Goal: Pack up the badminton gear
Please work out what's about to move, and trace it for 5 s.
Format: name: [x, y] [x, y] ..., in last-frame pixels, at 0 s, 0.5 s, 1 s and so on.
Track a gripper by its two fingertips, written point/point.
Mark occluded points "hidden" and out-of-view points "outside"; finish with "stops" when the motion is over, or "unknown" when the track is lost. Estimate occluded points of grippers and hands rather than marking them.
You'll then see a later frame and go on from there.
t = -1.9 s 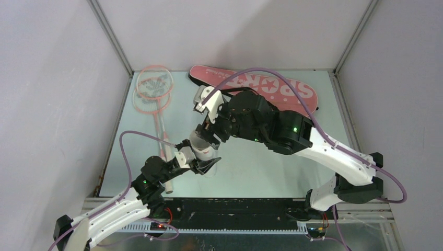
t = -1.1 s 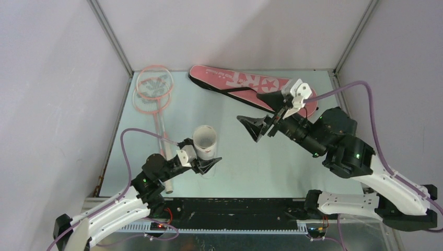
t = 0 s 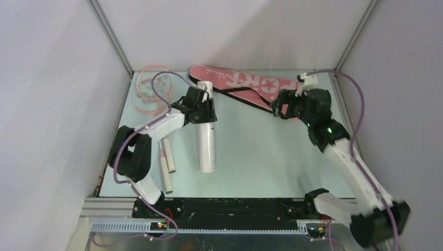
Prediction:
pink racket bag: [258, 90] [258, 91] [259, 93] [261, 101] [264, 109] [263, 117] [262, 124] stops
robot's left gripper: [205, 120]/[216, 119] [199, 130]/[211, 126] [195, 126]/[212, 123] [188, 104]/[205, 100] [216, 106]/[231, 104] [229, 118]/[241, 111] [229, 117]/[240, 109] [228, 115]/[236, 109] [231, 120]/[239, 114] [230, 115]/[237, 109] [233, 121]/[237, 118]
robot's right gripper: [271, 103]/[290, 101] [267, 102]/[280, 95] [274, 115]/[279, 109] [290, 94]/[291, 94] [280, 111]/[280, 111] [273, 125]/[273, 125] [271, 126]/[271, 126] [270, 127]/[270, 127] [267, 127]/[267, 127] stops

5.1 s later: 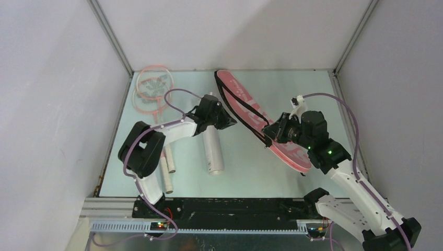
white shuttlecock tube: [212, 135] [212, 135] [212, 135] [211, 135] [205, 135] [187, 137] [185, 137] [185, 137] [187, 137] [189, 137] [184, 137]
pink racket bag: [262, 124] [263, 122] [264, 122] [254, 100] [261, 82] [271, 101] [272, 107] [260, 121] [254, 120] [259, 113] [259, 115]
robot's left gripper: [235, 122]/[236, 121] [241, 114]/[246, 110] [243, 118]/[248, 114] [249, 89]/[249, 89] [260, 96]/[260, 96] [261, 100]/[261, 100] [262, 102]/[262, 102] [262, 119]/[262, 119] [255, 94]/[271, 113] [248, 95]/[260, 105] [241, 112]/[243, 114]
robot's right gripper: [263, 130]/[263, 130] [262, 130]/[263, 130] [262, 126]/[262, 126] [273, 126]/[284, 127] [280, 96]/[295, 100] [281, 90]/[297, 98] [279, 90]/[292, 98] [281, 102]/[282, 103] [276, 99]/[276, 99] [274, 100]/[274, 100] [287, 106]/[287, 106]

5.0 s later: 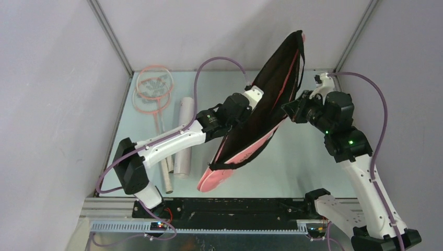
white shuttlecock tube: [184, 137] [192, 137] hidden [193, 137] stops
pink racket bag: [258, 115] [266, 110] [210, 89] [239, 120] [246, 139] [253, 135] [263, 126] [270, 119] [263, 129] [258, 141] [254, 141]
robot's left gripper: [240, 110]/[245, 114] [240, 102]/[240, 102] [205, 78]/[205, 78] [232, 106]/[232, 106] [243, 123]/[243, 123] [241, 130]/[241, 130] [243, 107]/[248, 131] [168, 80]/[190, 79] [156, 117]/[171, 108] [160, 115]/[171, 109] [162, 118]/[170, 114]
robot's right gripper: [284, 105]/[284, 105] [300, 112]/[302, 113] [268, 122]/[281, 113] [274, 127]/[285, 98] [250, 133]/[253, 111] [248, 138]/[250, 121] [245, 121]/[246, 120] [281, 110]/[281, 110] [270, 119]/[271, 119] [264, 134]/[264, 134] [263, 131]/[264, 131]

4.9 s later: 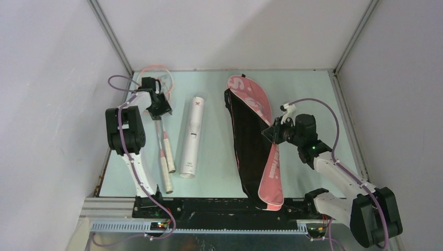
pink racket bag: [254, 141] [255, 139] [257, 135] [261, 126] [254, 113] [245, 120] [245, 127] [245, 131] [244, 135] [242, 135] [237, 135]
pink badminton racket: [162, 118] [164, 117] [171, 114] [191, 112] [208, 129] [222, 138] [228, 129] [231, 128] [233, 128] [232, 130] [232, 137]
robot's left gripper: [162, 118]/[170, 113] [164, 116]/[164, 116] [172, 105]/[172, 105] [191, 102]/[191, 102] [209, 127]/[209, 127] [228, 134]/[228, 134] [234, 119]/[234, 119] [234, 122]/[234, 122] [234, 119]/[234, 119] [234, 119]/[234, 119] [232, 128]/[232, 128]
robot's right gripper: [263, 132]/[263, 131] [265, 130]/[265, 129] [269, 126]/[270, 126] [272, 118]/[272, 118] [265, 106]/[266, 106] [250, 111]/[250, 111] [240, 126]/[240, 126] [239, 141]/[243, 137] [243, 160]/[253, 155] [250, 158]/[250, 158] [243, 156]/[243, 156]

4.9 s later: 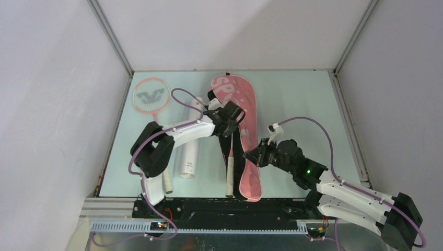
pink racket bag: [237, 135] [237, 142] [242, 144] [243, 141] [246, 140] [254, 139] [246, 128] [244, 118] [242, 117] [239, 119] [239, 119]
pink badminton racket: [232, 136] [230, 143] [227, 144] [228, 142] [232, 140] [241, 139] [238, 129] [234, 119] [229, 117] [226, 117] [224, 117]
robot's left gripper: [232, 128]/[232, 128] [228, 124]/[228, 124] [226, 116]/[233, 112] [201, 172]/[219, 174] [220, 177]/[221, 177] [231, 170]/[232, 170] [239, 169]/[239, 168] [238, 146]/[239, 145] [232, 145]/[233, 145] [227, 143]/[228, 143] [224, 142]/[225, 141]
robot's right gripper: [244, 155]/[244, 155] [238, 169]/[238, 169] [241, 174]/[241, 174] [247, 169]/[247, 169] [247, 170]/[247, 170] [243, 172]/[243, 172] [234, 185]/[242, 175] [240, 207]/[249, 189] [244, 183]/[257, 167] [250, 169]/[260, 160] [247, 165]/[256, 159]

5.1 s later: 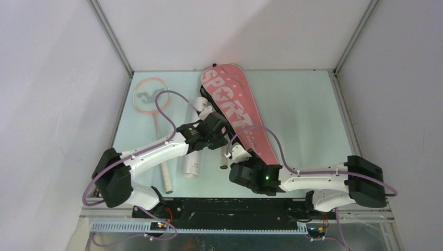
pink badminton racket: [224, 116] [226, 117] [229, 118] [231, 120] [232, 123] [233, 126] [235, 126] [237, 125] [237, 123] [237, 121] hidden
robot's left gripper: [224, 142]/[225, 141] [222, 140]/[223, 140] [228, 139]/[229, 139] [235, 146]/[236, 145] [238, 146]/[238, 145] [221, 143]/[239, 134] [203, 146]/[220, 138] [219, 135]/[231, 127] [226, 128]/[229, 126] [229, 112]/[229, 112] [232, 113]/[232, 113]
robot's right gripper: [246, 166]/[255, 158] [258, 157]/[258, 157] [248, 155]/[248, 155] [241, 155]/[241, 155] [243, 160]/[244, 160] [245, 164]/[245, 164] [251, 158]/[251, 158] [254, 156]/[254, 156] [256, 152]/[256, 152] [269, 154]/[276, 157] [255, 140]/[270, 137]

